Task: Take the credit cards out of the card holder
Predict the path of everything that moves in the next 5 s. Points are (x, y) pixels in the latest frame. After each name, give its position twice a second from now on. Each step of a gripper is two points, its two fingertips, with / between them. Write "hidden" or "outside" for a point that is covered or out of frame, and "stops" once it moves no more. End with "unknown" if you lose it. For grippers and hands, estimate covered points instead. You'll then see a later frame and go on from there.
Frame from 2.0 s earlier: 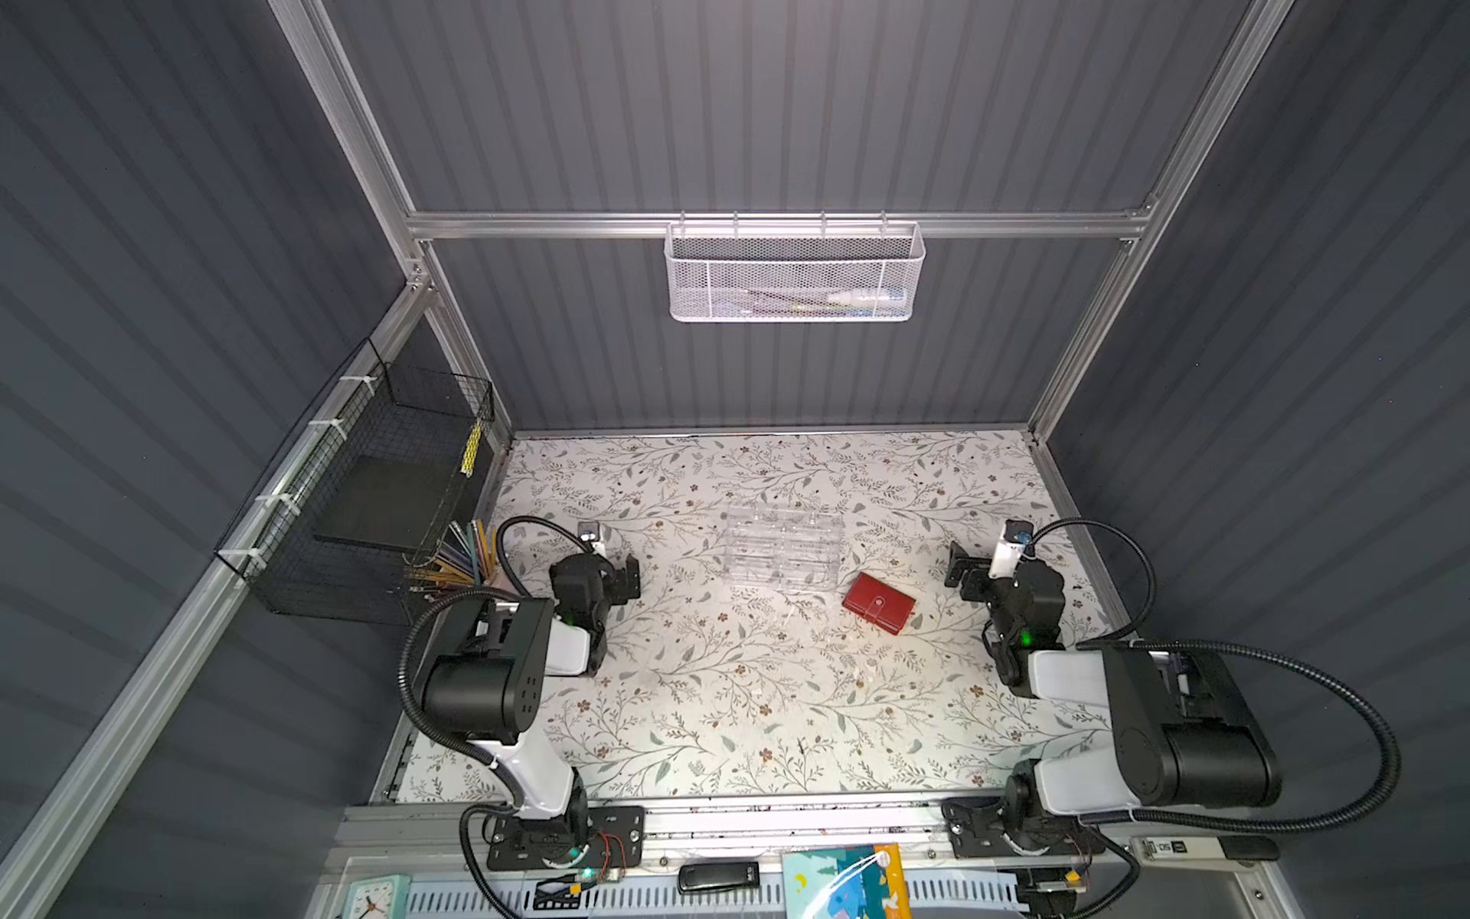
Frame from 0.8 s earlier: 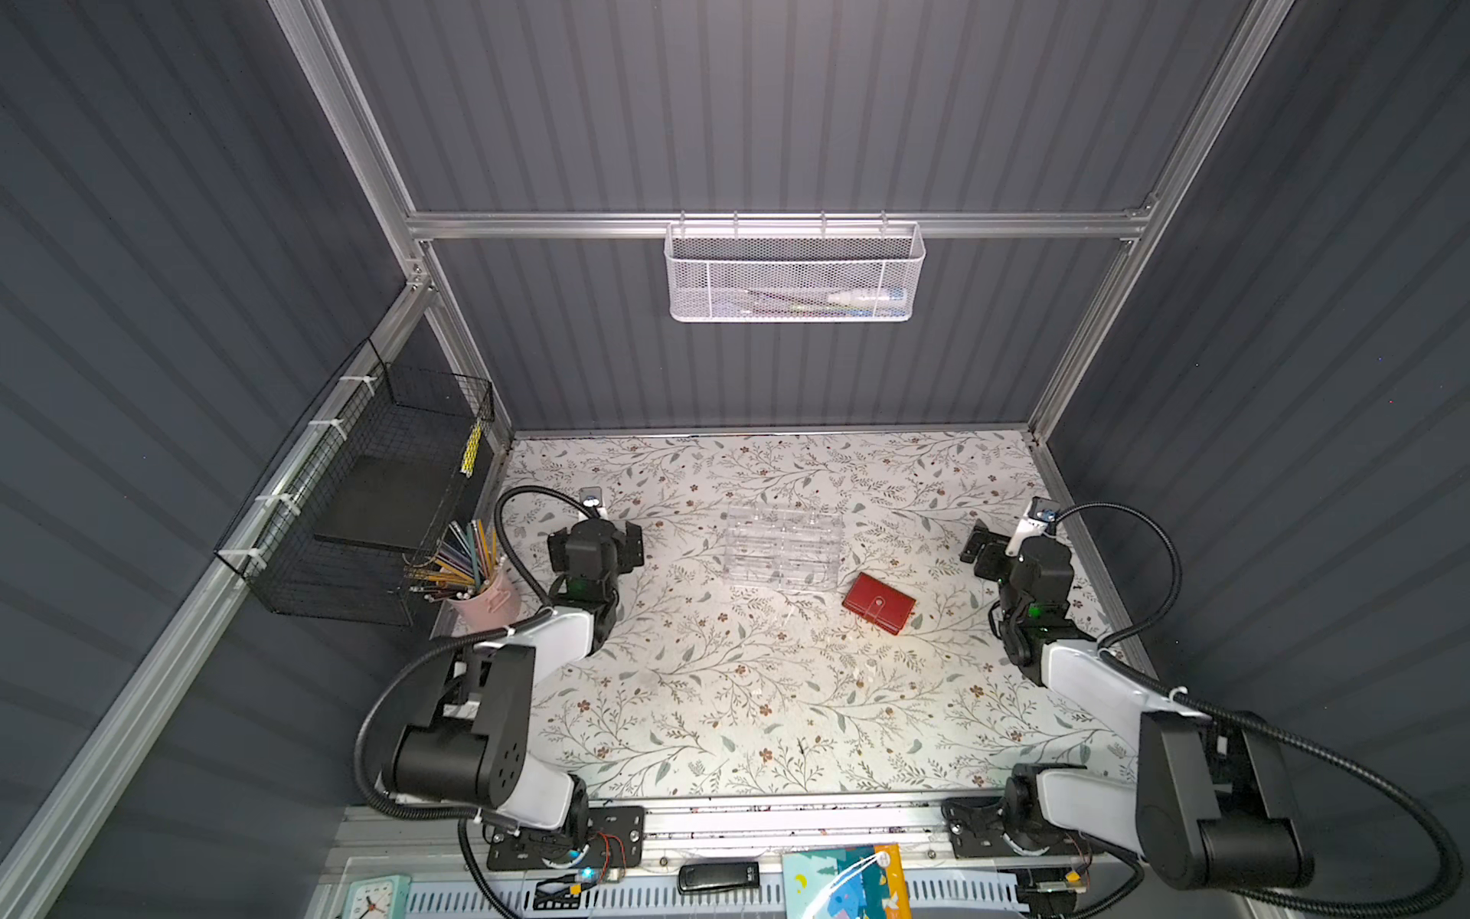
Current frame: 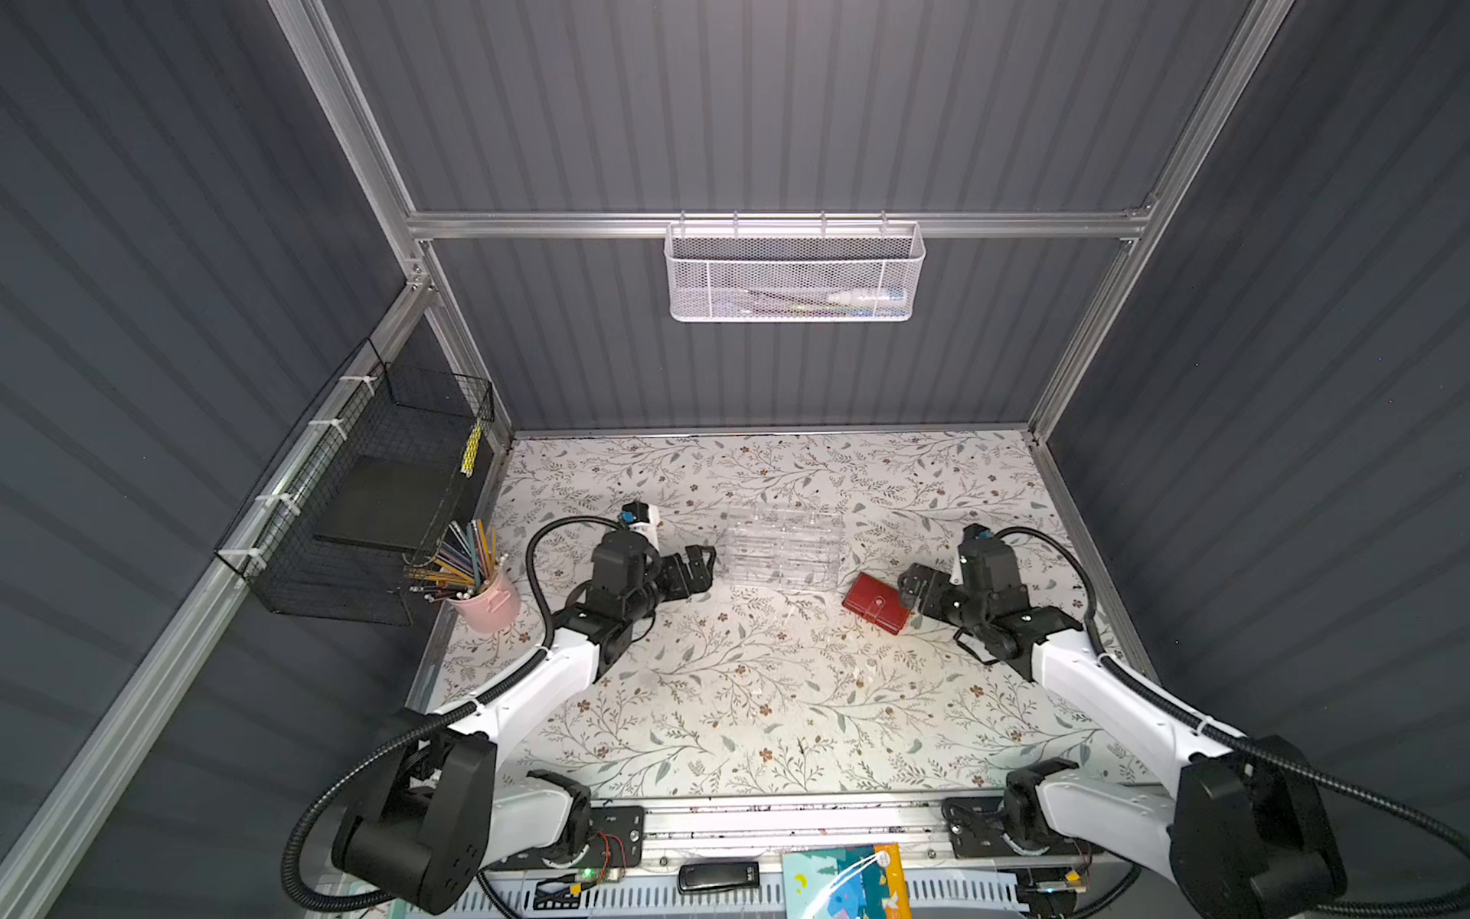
red card holder: (877, 602) (877, 602) (877, 602) (864, 607) (850, 612) (841, 615) (832, 617) (827, 616) (837, 607) (848, 597) (841, 590)
clear acrylic organizer: (783, 547) (783, 547) (783, 547) (777, 549) (771, 551) (764, 548) (758, 543) stops
robot's left gripper: (667, 561)/(714, 552) (736, 606)/(780, 600) (754, 616)/(796, 608) (757, 615)/(799, 607) (760, 611)/(802, 603) (758, 614)/(801, 606) (772, 602)/(815, 594) (784, 587)/(826, 579) (788, 578)/(831, 572) (793, 572)/(829, 571) (801, 579)/(826, 581)
robot's right gripper: (901, 574)/(948, 589) (884, 588)/(934, 598) (873, 584)/(923, 590) (867, 591)/(904, 596) (848, 602)/(878, 607) (832, 601)/(855, 604) (842, 599)/(848, 600) (848, 597)/(849, 597) (861, 580)/(862, 580) (852, 568)/(853, 568) (844, 560)/(845, 560)

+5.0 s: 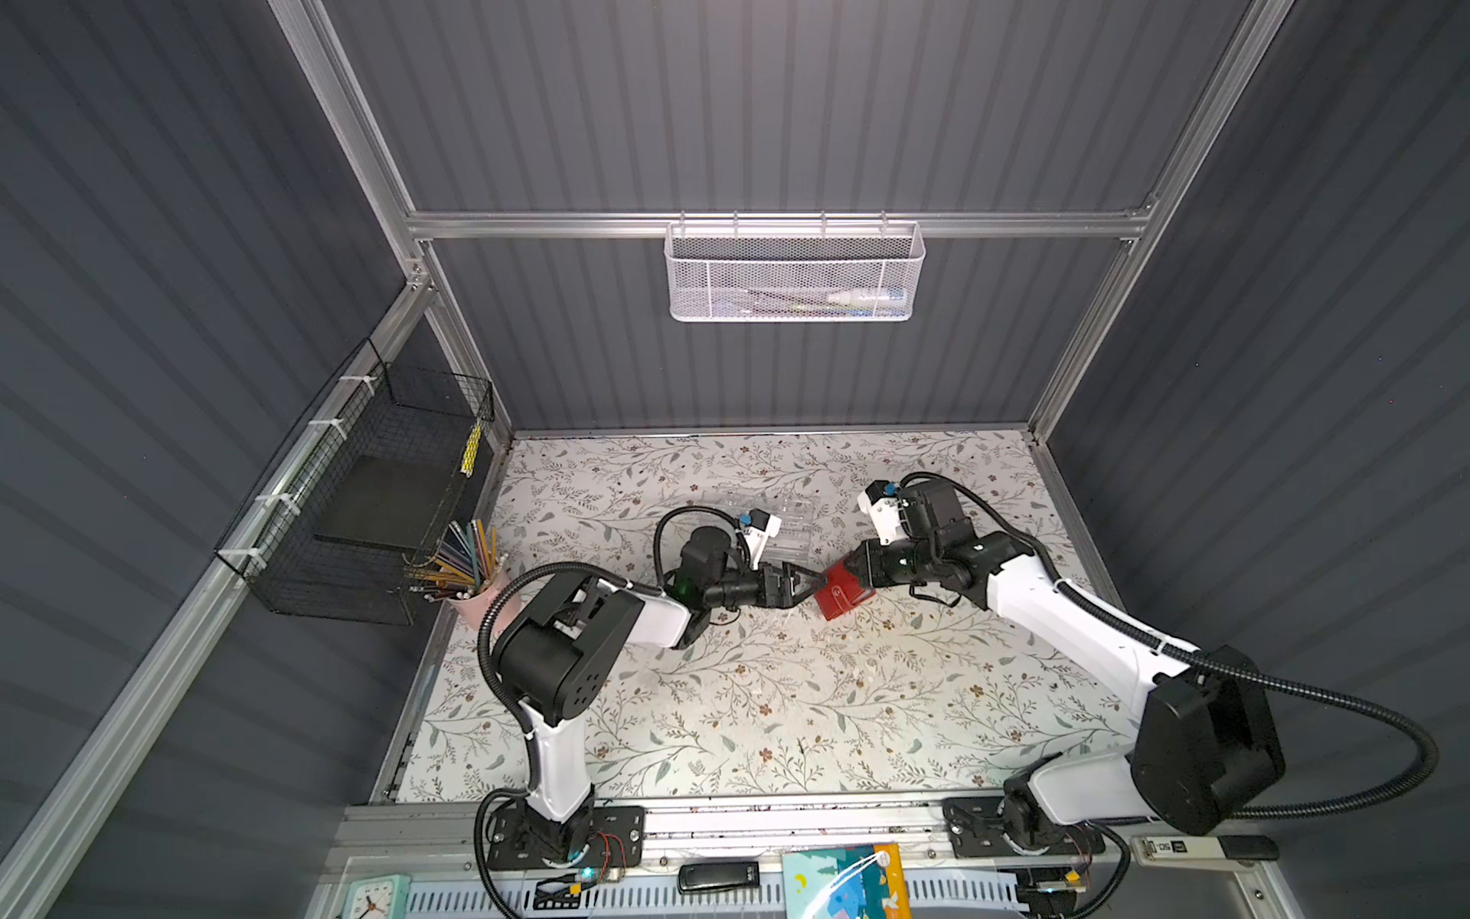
red card holder: (841, 590) (827, 586) (820, 588) (815, 583) (810, 568) (784, 548) (766, 548) stops
robot's left gripper: (801, 579)/(826, 581) (802, 571)/(820, 576) (806, 569)/(819, 575) (802, 577)/(811, 581) (802, 573)/(805, 574) (773, 557)/(780, 558) (747, 555)/(756, 556) stops
robot's right gripper: (844, 560)/(845, 560) (830, 555)/(831, 555) (820, 556)/(821, 556) (816, 548)/(817, 548) (812, 536)/(816, 535) (822, 516)/(857, 515) (798, 534)/(836, 537) (771, 546)/(801, 548) (766, 547)/(789, 549) (767, 547)/(778, 547) (767, 549)/(767, 549)

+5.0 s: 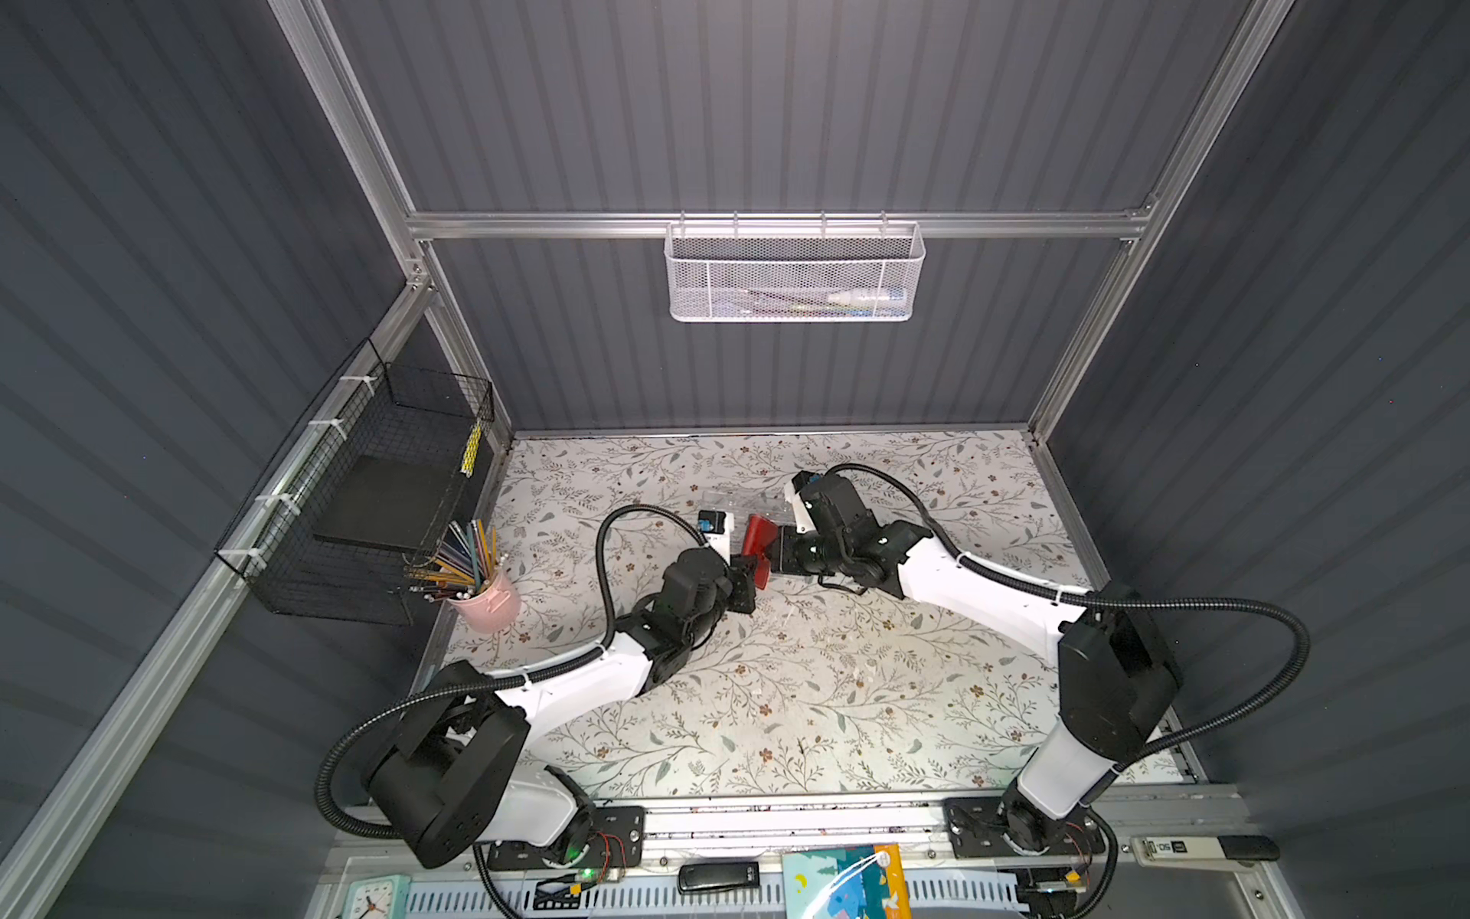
red card holder: (758, 551) (757, 555) (758, 549) (766, 548) (767, 543) (767, 539) (767, 532) (770, 526) stops
robot's left gripper: (746, 557)/(755, 558) (743, 562)/(753, 563) (741, 558)/(750, 559) (753, 553)/(762, 553) (753, 548)/(760, 547) (757, 550)/(764, 548) (757, 539)/(762, 536) (762, 535)/(767, 531) stops
robot's right gripper: (767, 549)/(767, 549) (770, 556)/(770, 556) (789, 568)/(790, 568) (782, 566)/(797, 567) (782, 561)/(802, 565) (786, 547)/(801, 553) (788, 548)/(800, 555) (794, 538)/(801, 546) stops

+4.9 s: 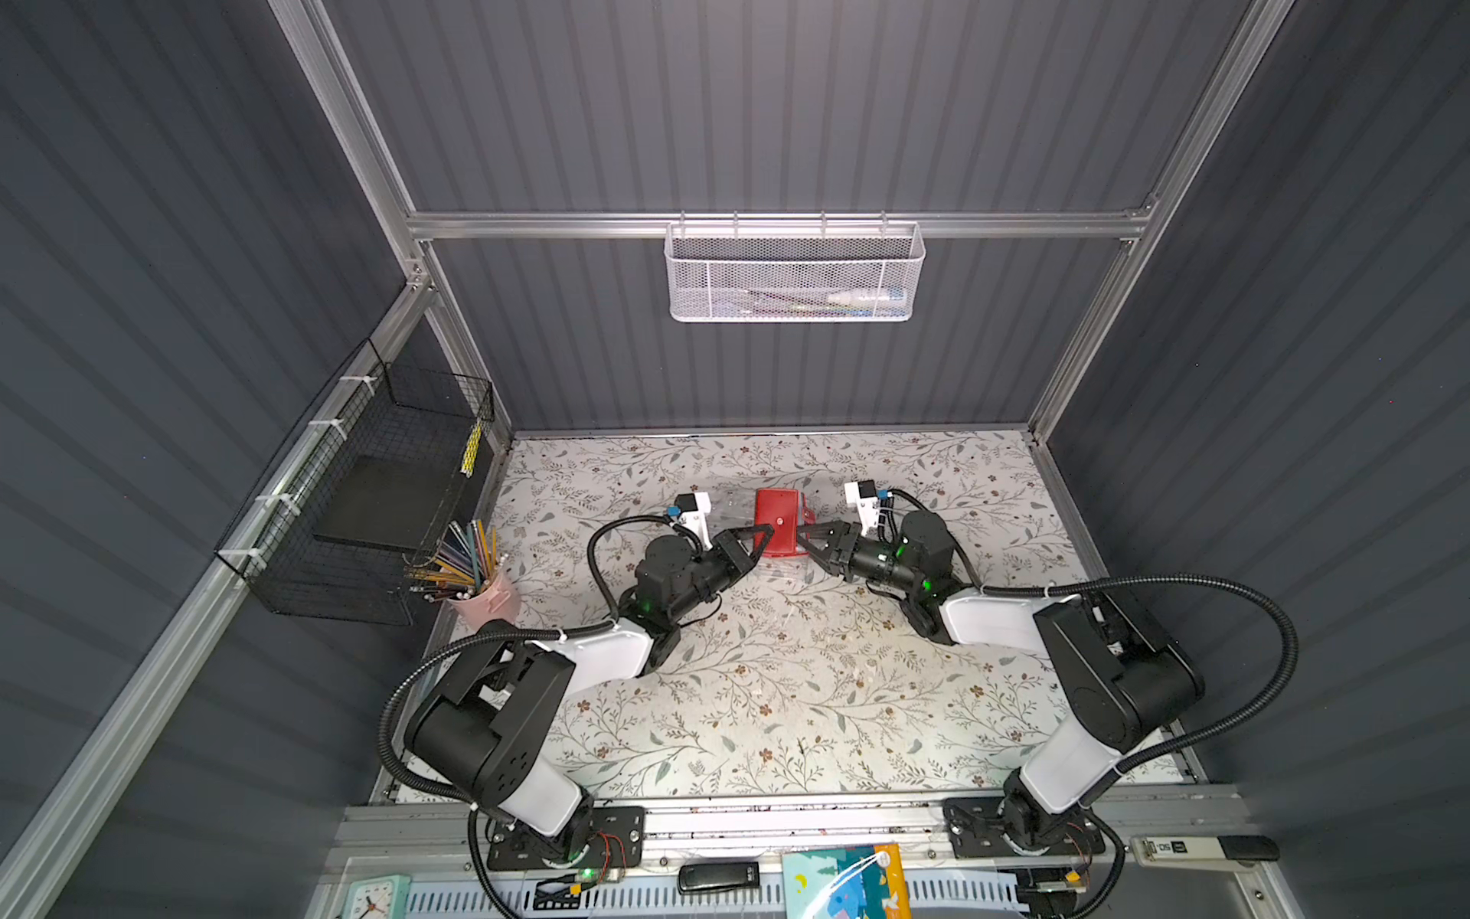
red card holder: (779, 524) (779, 542) (782, 575) (786, 606) (789, 591) (788, 589) (789, 590) (789, 591) stops
robot's left gripper: (768, 534)/(773, 530) (761, 552)/(787, 534) (732, 565)/(767, 545) (725, 580)/(762, 559) (724, 581)/(762, 562) (731, 600)/(769, 580) (742, 603)/(781, 585) (743, 601)/(782, 583) (735, 586)/(773, 567) (720, 571)/(757, 551) (730, 572)/(764, 549)
robot's right gripper: (793, 536)/(794, 539) (792, 553)/(793, 556) (793, 593)/(797, 596) (794, 607)/(798, 611) (800, 580)/(805, 583) (796, 598)/(805, 605) (800, 592)/(819, 602) (794, 586)/(820, 594) (776, 576)/(807, 581) (755, 579)/(787, 582) (746, 584)/(772, 586)

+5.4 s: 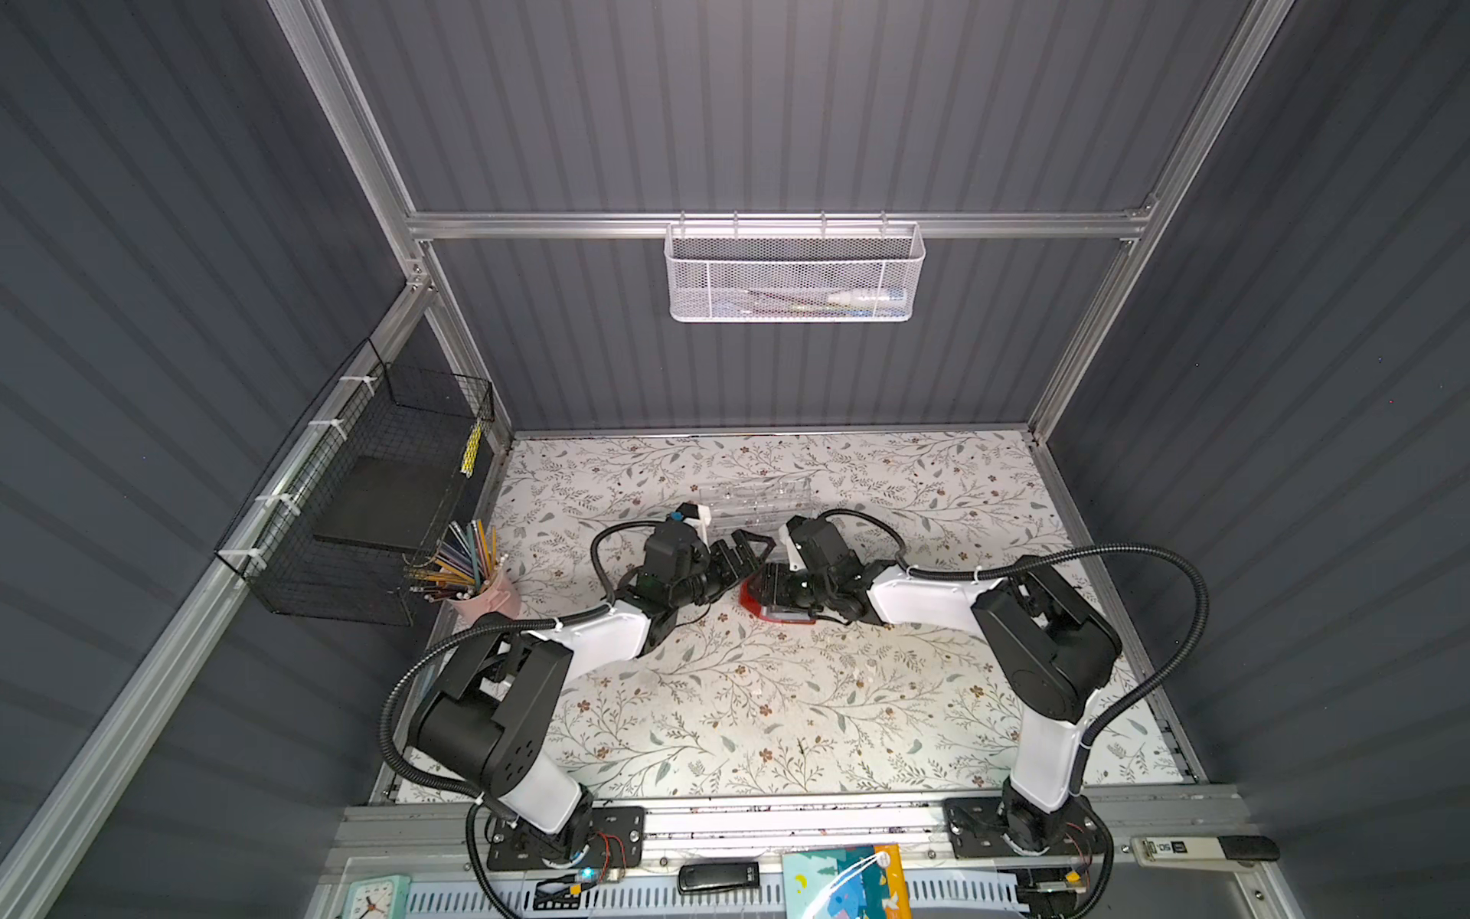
robot's left gripper: (742, 567)/(773, 543) (749, 557)/(778, 533) (749, 572)/(777, 545) (741, 583)/(771, 555) (743, 586)/(771, 559) (743, 589)/(769, 565) (744, 595)/(771, 571) stops
robot's right gripper: (746, 585)/(770, 588) (746, 587)/(769, 590) (747, 592)/(769, 595) (764, 594)/(786, 597) (778, 587)/(799, 591) (795, 594)/(815, 599) (800, 586)/(814, 590) stops

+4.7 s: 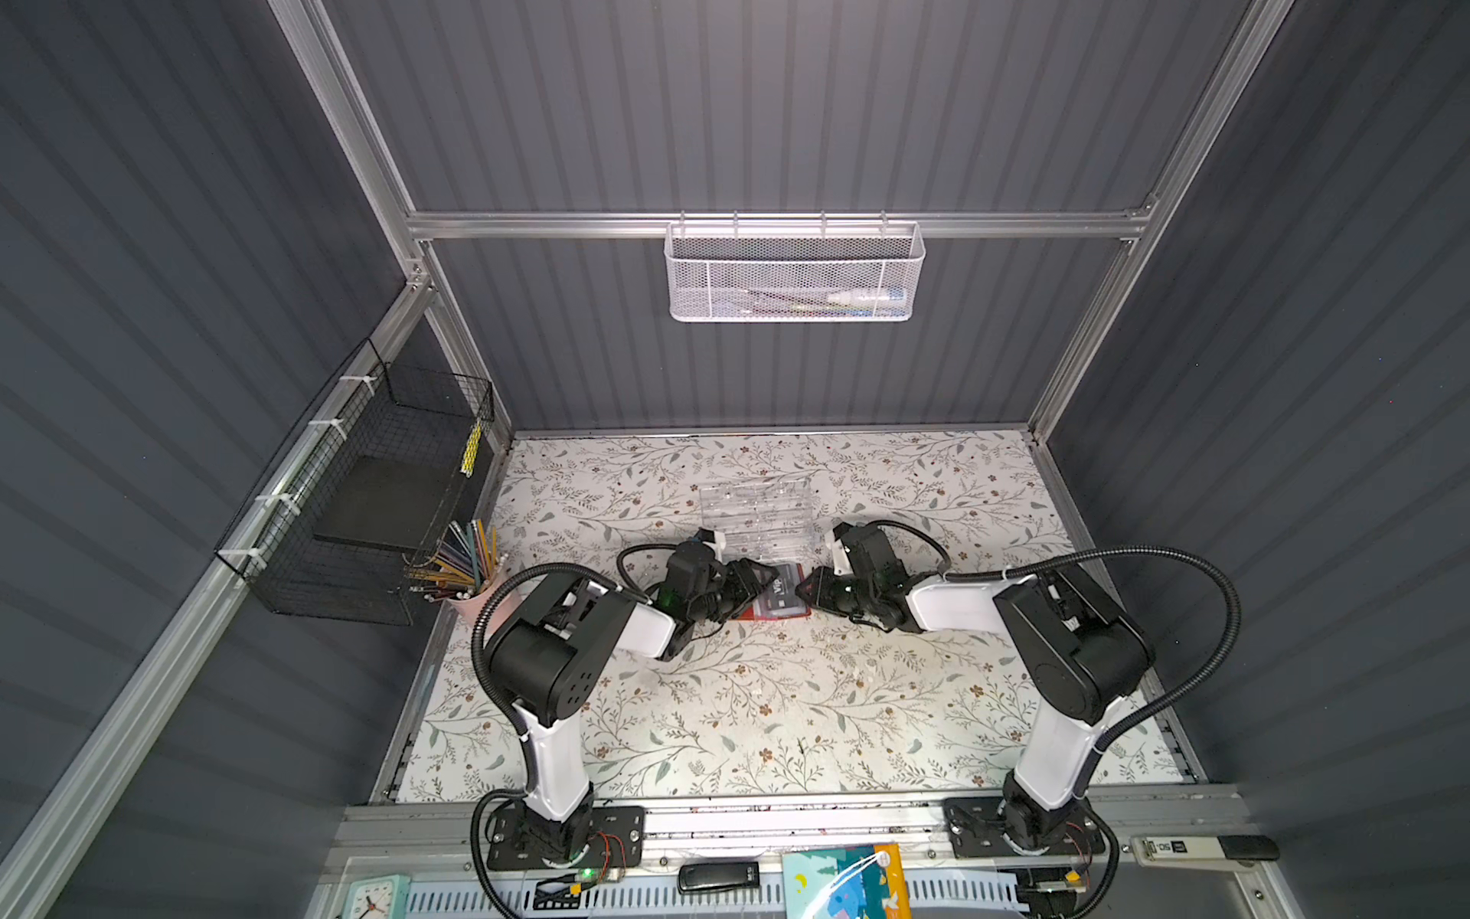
robot's left gripper: (763, 587)/(778, 573) (763, 588)/(776, 575) (761, 587)/(772, 576) (760, 588)/(768, 579) (758, 587)/(765, 580) (758, 588)/(764, 581) (757, 584)/(762, 578) (770, 588)/(776, 582) (742, 581)/(758, 570) (717, 598)/(754, 577) (707, 598)/(745, 577)
robot's right gripper: (794, 587)/(803, 589) (793, 587)/(802, 589) (790, 585)/(800, 587) (788, 584)/(797, 586) (785, 583)/(795, 585) (782, 586)/(791, 588) (778, 592)/(786, 594) (768, 607)/(778, 609) (777, 602)/(793, 604) (783, 589)/(806, 591) (781, 588)/(797, 589)

